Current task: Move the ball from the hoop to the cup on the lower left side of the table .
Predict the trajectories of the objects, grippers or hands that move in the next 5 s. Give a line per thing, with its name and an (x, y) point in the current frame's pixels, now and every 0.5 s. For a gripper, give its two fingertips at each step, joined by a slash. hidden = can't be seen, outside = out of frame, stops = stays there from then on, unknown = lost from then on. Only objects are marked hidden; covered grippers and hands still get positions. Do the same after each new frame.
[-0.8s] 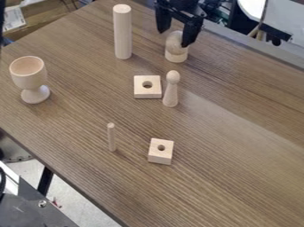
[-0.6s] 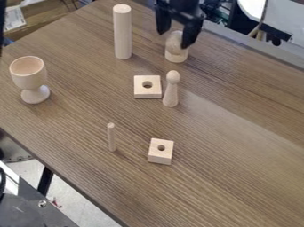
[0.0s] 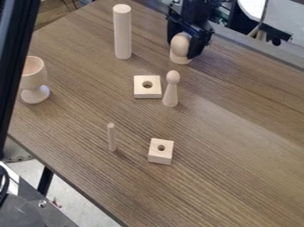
wooden ball: (181, 45) (182, 45) (182, 47) (182, 49) (181, 50) (181, 47) (176, 39) (163, 23) (123, 20) (79, 23) (43, 35)
black robot gripper: (171, 45)/(190, 58) (171, 45)/(191, 58) (169, 48)/(191, 62) (168, 50)/(191, 65) (166, 51)/(189, 66) (165, 48)/(187, 63) (160, 42)/(182, 56) (146, 27)/(172, 42) (104, 26)/(136, 40) (58, 32)/(94, 43) (22, 46)/(61, 54)

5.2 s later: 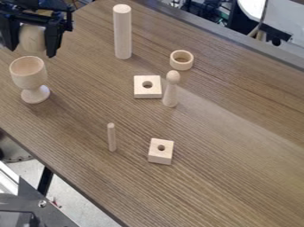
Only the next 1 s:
wooden ball: (33, 38) (26, 47) (25, 53)
black robot gripper: (11, 50)/(51, 57) (6, 59)/(44, 65) (4, 62)/(42, 67)

